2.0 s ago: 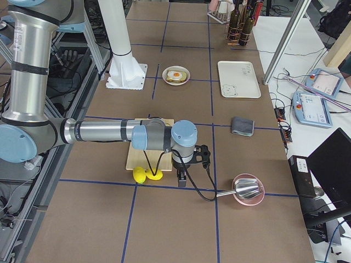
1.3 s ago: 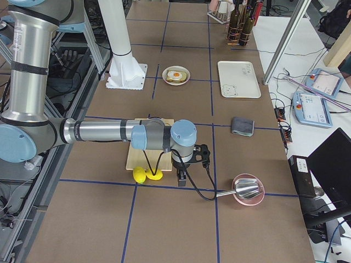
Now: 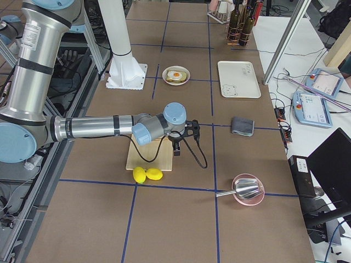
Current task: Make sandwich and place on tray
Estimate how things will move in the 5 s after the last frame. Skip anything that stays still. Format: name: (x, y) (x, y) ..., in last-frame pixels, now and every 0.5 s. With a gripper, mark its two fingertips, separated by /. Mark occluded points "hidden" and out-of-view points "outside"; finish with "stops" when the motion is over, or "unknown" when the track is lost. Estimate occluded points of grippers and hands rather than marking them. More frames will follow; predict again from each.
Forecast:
plain bread slice: hidden hidden (161, 133) (161, 133) (161, 133) (161, 133) (164, 123) (169, 107) (173, 92) (174, 84) (175, 77)
robot's right gripper: (175, 136)/(177, 152) (167, 126)/(166, 141) (159, 128)/(156, 141) (157, 132)/(155, 142) (156, 137)/(156, 141) (156, 137)/(156, 138) (157, 132)/(156, 133) (162, 117)/(162, 118) (170, 89)/(170, 90) (170, 73)/(170, 73) (172, 72)/(172, 73)

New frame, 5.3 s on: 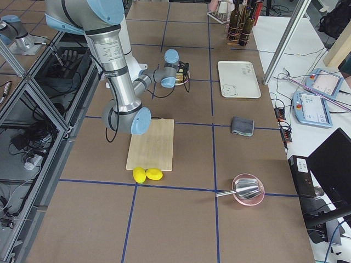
plain bread slice: (175, 72) (175, 72) (175, 72) (175, 72) (175, 72) (175, 72) (175, 72) (175, 72) (175, 72) (177, 72) (191, 70)
round white plate: (176, 76) (176, 76) (176, 76) (176, 76) (176, 76) (176, 76) (176, 76) (176, 76) (176, 76) (178, 75) (192, 73)
bread slice with fried egg: (176, 76) (176, 76) (176, 76) (176, 76) (176, 76) (176, 76) (176, 76) (176, 76) (176, 76) (178, 75) (192, 73)
robot's left gripper: (195, 0)/(193, 2) (195, 2)/(194, 4) (195, 10)/(193, 11) (190, 29)/(189, 30) (180, 50)/(180, 52) (177, 61)/(177, 63) (174, 64)/(175, 66) (174, 66)/(175, 67) (174, 67)/(174, 68) (174, 67)/(174, 67) (178, 64)/(178, 64)
robot's right gripper: (173, 74)/(173, 75) (174, 72)/(173, 77) (179, 67)/(175, 79) (189, 81)/(184, 94) (193, 91)/(188, 105) (192, 93)/(187, 107) stops

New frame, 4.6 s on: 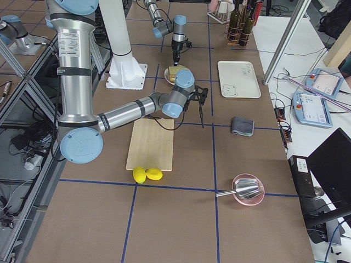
plain bread slice: (177, 72) (195, 69) (212, 67) (225, 67) (233, 69) (236, 71) (235, 73) stops
round white plate: (178, 75) (196, 73) (214, 71) (226, 71) (234, 74) (238, 76) (237, 77) stops
bread slice with fried egg: (178, 75) (196, 73) (214, 71) (226, 71) (233, 73) (237, 75) (236, 77) stops
robot's left gripper: (174, 66)/(174, 66) (181, 63)/(182, 63) (199, 64)/(200, 64) (218, 67)/(219, 67) (224, 71)/(224, 71) (223, 72)/(224, 72) (222, 72)/(224, 72) (215, 62)/(217, 62) (206, 47)/(207, 48) (204, 30)/(203, 32) (200, 9)/(196, 13)
robot's right gripper: (191, 94)/(186, 108) (191, 94)/(186, 108) (192, 93)/(187, 107) (192, 94)/(187, 108) (192, 94)/(187, 108) (192, 94)/(187, 108) (192, 94)/(187, 108) (194, 95)/(190, 109) (197, 103)/(193, 118) (194, 122)/(193, 138) (187, 139)/(188, 156)

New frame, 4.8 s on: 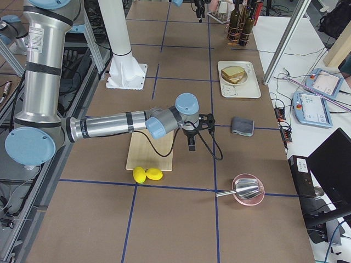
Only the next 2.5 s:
robot's left gripper: (203, 18)/(200, 22) (197, 4)/(192, 8) (191, 0)/(188, 4) outside outside outside
robot's right gripper: (192, 131)/(193, 148) (179, 145)/(181, 163) (170, 153)/(171, 171) (169, 155)/(169, 172) (171, 155)/(172, 173) (172, 156)/(172, 174)

